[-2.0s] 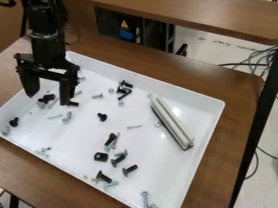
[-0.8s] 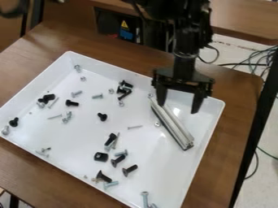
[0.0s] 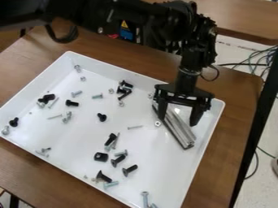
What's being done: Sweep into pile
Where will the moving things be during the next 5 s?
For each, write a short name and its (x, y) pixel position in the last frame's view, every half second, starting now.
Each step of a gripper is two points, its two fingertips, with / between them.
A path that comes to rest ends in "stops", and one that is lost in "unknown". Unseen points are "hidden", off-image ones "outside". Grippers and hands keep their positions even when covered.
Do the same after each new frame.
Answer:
aluminum extrusion bar: (173, 123) (176, 119) (159, 107) (141, 95) (92, 83) (58, 81) (60, 80) (60, 80) (63, 81) (102, 97) (145, 112)
black socket bolt: (72, 103) (72, 103) (72, 103) (72, 103) (72, 103) (72, 103) (72, 103) (72, 103) (72, 103) (100, 116) (142, 142)
black countersunk bolt: (102, 117) (102, 117) (102, 117) (102, 117) (102, 117) (102, 117) (102, 117) (102, 117) (102, 117) (110, 124) (134, 146)
black socket bolt: (110, 139) (110, 139) (110, 139) (110, 139) (110, 139) (110, 139) (110, 139) (110, 139) (110, 139) (112, 140) (115, 143)
thin black bolt: (125, 95) (125, 95) (125, 95) (125, 95) (125, 95) (125, 95) (125, 95) (125, 95) (125, 95) (136, 101) (173, 124)
short silver bolt: (76, 93) (76, 93) (76, 93) (76, 93) (76, 93) (76, 93) (76, 93) (76, 93) (76, 93) (106, 107) (153, 132)
silver round-head bolt: (78, 68) (78, 68) (78, 68) (78, 68) (78, 68) hidden hidden (83, 76) (83, 76) hidden (177, 109)
silver hex nut: (158, 124) (158, 124) (158, 124) (158, 124) (158, 124) (158, 124) (158, 124) (158, 124) (158, 124) (158, 124) (161, 130)
silver hex nut: (121, 104) (121, 104) (121, 104) (121, 104) (121, 104) (121, 104) (121, 104) (121, 104) (121, 104) (131, 106) (166, 121)
silver hex nut: (111, 91) (111, 91) (111, 91) (111, 91) hidden (111, 91) (111, 91) (111, 91) (111, 91) (127, 96) (176, 116)
thin silver screw: (53, 103) (53, 103) (53, 103) (53, 103) (53, 103) (53, 103) (53, 103) (52, 103) (56, 104) hidden (128, 137)
thin silver screw: (55, 117) (55, 117) (55, 117) (55, 117) (55, 117) (55, 117) (55, 117) (55, 117) (55, 117) (54, 121) (53, 124)
long brass screw: (116, 141) (116, 141) (116, 141) (116, 141) (116, 141) (116, 141) (116, 141) (116, 141) (116, 141) (117, 143) (121, 151)
robot gripper: (161, 120)/(192, 126) (165, 121)/(188, 125) (147, 110)/(168, 113) (130, 98)/(149, 101) (83, 85)/(99, 89) (49, 83)/(65, 87) (52, 81)/(66, 87) (53, 80)/(65, 86) (58, 81)/(69, 87) (98, 96)/(109, 103) (140, 111)/(151, 119)

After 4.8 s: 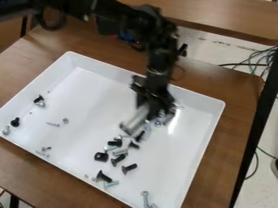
aluminum extrusion bar: (143, 113) (147, 111) (151, 110) (120, 97) (84, 83) (76, 82) (76, 79) (68, 86) (60, 94) (79, 107) (116, 122)
black socket bolt: (140, 136) (146, 150) (151, 164) (147, 164) (141, 158) (141, 158) (141, 158) (141, 158) (141, 158) (145, 165) (152, 176)
black countersunk bolt: (134, 145) (135, 148) (136, 151) (135, 152) (134, 151) (134, 151) (134, 151) (134, 151) (134, 151) (141, 156) (154, 164)
black socket bolt: (115, 143) (115, 144) (115, 144) (115, 144) (115, 144) (115, 144) (115, 144) (115, 144) (115, 144) (127, 151) (148, 163)
black countersunk bolt: (118, 160) (119, 162) (120, 163) (120, 163) (120, 163) (120, 163) (120, 163) (120, 163) (120, 163) (122, 165) (125, 167)
black countersunk bolt: (129, 168) (129, 169) (129, 170) (129, 169) (129, 169) (129, 170) (129, 168) (129, 168) (129, 168) (130, 172) (131, 179)
black T-slot nut: hidden hidden (159, 154) (159, 154) (159, 154) (159, 154) (159, 154) (159, 154) (159, 154) (164, 157) (172, 162)
short black screw: (39, 99) (39, 99) (39, 99) (39, 99) (39, 99) (39, 99) (39, 99) (33, 104) (26, 108) (24, 110) (24, 111)
thin black bolt: (169, 119) (180, 130) (192, 142) (196, 146) (196, 146) (196, 146) (196, 146) (196, 146) (196, 146) hidden hidden
short silver bolt: hidden hidden (184, 144) (182, 141) (180, 138) (180, 138) (180, 138) (180, 138) (180, 138) (182, 141) (185, 145)
short silver bolt: (148, 127) (162, 140) (176, 153) (182, 158) (182, 158) (182, 158) (182, 158) (182, 158) (182, 158) (181, 159) (180, 161)
silver round-head bolt: (175, 106) (180, 114) (185, 123) (178, 133) (170, 142) (174, 147) (176, 149) (176, 148) (175, 148) hidden hidden
silver hex nut: (158, 124) (165, 139) (173, 154) (176, 160) (176, 160) (176, 160) (176, 160) (176, 160) (176, 160) hidden hidden
silver hex nut: (162, 114) (173, 131) (185, 148) (189, 155) (189, 155) (189, 155) (189, 155) (189, 155) (189, 155) hidden hidden
silver hex nut: (172, 110) (180, 125) (188, 139) (192, 145) (192, 145) (192, 145) (192, 145) (192, 145) (192, 145) (192, 146) (192, 148)
silver hex nut: hidden hidden (187, 136) (187, 136) (187, 136) (187, 136) (187, 136) (187, 136) (187, 136) (188, 138) (191, 141)
thin silver screw: (126, 136) (130, 137) (133, 137) (134, 138) (134, 137) (134, 137) (136, 135) (136, 135) (136, 135) (142, 145) (151, 160)
silver round-head bolt: (40, 104) (40, 104) (40, 104) (40, 104) (40, 104) (40, 104) (40, 104) (34, 108) (28, 113) (28, 117) (34, 122)
silver machine screw: (121, 153) (121, 153) (121, 153) (121, 153) (121, 153) (121, 153) (121, 153) (121, 153) (121, 153) (126, 158) (135, 165)
long brass screw: (121, 151) (121, 151) (122, 151) (122, 152) (122, 152) (122, 152) (122, 152) (122, 152) (122, 152) (130, 157) (143, 167)
robot gripper: (139, 112)/(150, 120) (142, 110)/(154, 118) (145, 108)/(157, 116) (114, 95)/(126, 102) (80, 82)/(90, 89) (75, 83)/(79, 90) (75, 80)/(78, 87) (67, 88)/(71, 95) (59, 96)/(64, 102) (77, 108)/(84, 115) (112, 124)/(122, 130)

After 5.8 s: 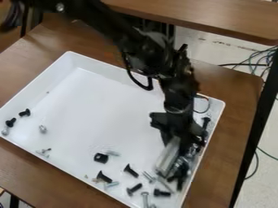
aluminum extrusion bar: (175, 147) (149, 134) (124, 121) (88, 109) (46, 98) (41, 102) (41, 106) (60, 125) (114, 136) (130, 139) (117, 137)
black socket bolt: (162, 193) (156, 194) (150, 195) (148, 196) (148, 198) (148, 198) (148, 198) (148, 198) (148, 198) (146, 198) (143, 198)
black countersunk bolt: (173, 177) (169, 187) (164, 196) (162, 200) stops
black socket bolt: (180, 183) (174, 192) (168, 201) (166, 205) (166, 205) (166, 205) (166, 205) (166, 205) (166, 205) (167, 203) (168, 200)
black countersunk bolt: (131, 171) (130, 171) (129, 171) (129, 171) (129, 171) (129, 171) (129, 171) (129, 171) (131, 173) (125, 173) (112, 169)
black countersunk bolt: (134, 189) (133, 186) (132, 182) (131, 181) (131, 181) (131, 181) (131, 181) (131, 181) (131, 182) (121, 179) (105, 173)
black countersunk bolt: (103, 177) (103, 177) (103, 177) (103, 177) (103, 177) (103, 177) (103, 177) (103, 177) (103, 177) (100, 177) (94, 177)
black T-slot nut: (101, 158) (101, 158) (101, 158) (101, 158) (101, 158) (101, 158) (101, 158) (101, 158) (111, 168) (114, 170) (113, 165)
black T-slot nut: (184, 169) (179, 176) (174, 183) (172, 185) (172, 185) (172, 185) (172, 185) (172, 185) (172, 185) (170, 187) (168, 190)
short silver bolt: (191, 153) (188, 161) (184, 169) (183, 172) (183, 172) (183, 172) (183, 172) (183, 172) (183, 172) (182, 174) (181, 176)
short silver bolt: (178, 164) (177, 168) (175, 172) (175, 174) (175, 174) (175, 174) (175, 174) (175, 174) (175, 174) (174, 176) (172, 179)
silver round-head bolt: hidden hidden (176, 142) (176, 137) (175, 128) (176, 134) (177, 143) (184, 146) (178, 143) (175, 142) (176, 145)
silver hex nut: hidden hidden (179, 181) (179, 181) (179, 181) (179, 181) (179, 181) (179, 181) (179, 181) (178, 183) (175, 186)
silver hex nut: (193, 150) (189, 153) (185, 156) (184, 157) (184, 157) (184, 157) (184, 157) (184, 157) (184, 157) (184, 158) (185, 160)
silver hex nut: (196, 146) (193, 147) (191, 147) stops
thin silver screw: (165, 185) (163, 186) (161, 187) (160, 188) (160, 188) (160, 188) (160, 188) (160, 188) (160, 188) (159, 189) (156, 192)
silver round-head bolt: (43, 129) (46, 124) (49, 120) (50, 120) (49, 123) (43, 128) (36, 132) hidden (140, 154) (144, 159) (149, 169)
silver machine screw: (149, 177) (144, 176) (140, 176) (139, 175) (139, 175) (139, 175) (139, 175) (139, 175) (138, 173) (140, 176) (145, 183)
silver machine screw: (113, 152) (113, 152) (113, 152) (113, 152) (113, 152) (113, 152) (113, 152) (113, 152) (127, 163) (127, 170) (116, 173)
long brass screw: (164, 183) (162, 187) (161, 191) (160, 193) (160, 193) (160, 193) (160, 193) (160, 193) (160, 193) (158, 194) (155, 197)
bluish silver bolt: (111, 185) (111, 185) (111, 185) (111, 185) (111, 185) (111, 185) (111, 185) (111, 185) (111, 185) (103, 181) (91, 174)
robot gripper: (168, 149)/(183, 155) (143, 135)/(157, 142) (119, 121)/(131, 129) (84, 109)/(95, 116) (43, 97)/(51, 105) (40, 102)/(47, 108) (37, 106)/(46, 113) (55, 124)/(66, 131) (109, 135)/(122, 142) (124, 138)/(138, 145) (110, 137)/(125, 143)

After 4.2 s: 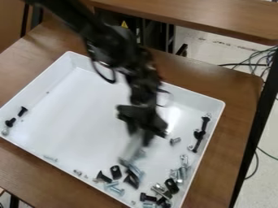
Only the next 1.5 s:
aluminum extrusion bar: (138, 140) (125, 138) (111, 136) (101, 134)
black socket bolt: (148, 198) (145, 198) (142, 198) (140, 198)
black socket bolt: (166, 205) (167, 202) (169, 199) (170, 197)
black countersunk bolt: (132, 175) (120, 171) (107, 168) (97, 165)
black countersunk bolt: (131, 182) (115, 176) (99, 171) (86, 166)
black countersunk bolt: (103, 177) (98, 177) (92, 177) (88, 177)
black T-slot nut: (116, 172) (114, 168) (112, 163) (110, 159)
black T-slot nut: (172, 185) (169, 189) (167, 192) (165, 194)
short silver bolt: (183, 172) (182, 175) (181, 177) (180, 179)
short silver bolt: (175, 174) (173, 177) (172, 181) (171, 183)
silver round-head bolt: (175, 141) (176, 143) (176, 145) (177, 147)
silver hex nut: (179, 181) (177, 184) (175, 187) (173, 189)
thin silver screw: (160, 188) (158, 190) (155, 192) (153, 194)
silver round-head bolt: (140, 154) (146, 163) (151, 173) (156, 181)
silver machine screw: (138, 172) (142, 179) (147, 185) (151, 191)
silver machine screw: (134, 168) (123, 171) (111, 174) (103, 176)
long brass screw: (160, 193) (157, 196) (153, 198) (151, 201)
bluish silver bolt: (111, 185) (98, 178) (86, 171) (76, 166)
robot gripper: (132, 139)/(146, 146) (118, 138)/(133, 144) (104, 137)/(119, 142) (93, 136)/(109, 141)

